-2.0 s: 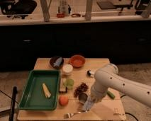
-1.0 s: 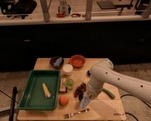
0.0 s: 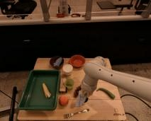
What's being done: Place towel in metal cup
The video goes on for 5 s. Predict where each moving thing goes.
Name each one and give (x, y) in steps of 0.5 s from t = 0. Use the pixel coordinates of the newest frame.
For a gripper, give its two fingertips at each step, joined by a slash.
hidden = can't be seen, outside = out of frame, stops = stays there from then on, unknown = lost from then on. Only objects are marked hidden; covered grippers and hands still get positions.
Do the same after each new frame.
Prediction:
robot's right gripper: (86, 97)/(85, 97) (85, 96)/(83, 96) (90, 97)/(78, 95) (94, 97)/(75, 95) (94, 97)/(76, 94) (95, 97)/(77, 94) (95, 96)/(77, 93) (94, 96)/(77, 93) (94, 95)/(76, 92) stops

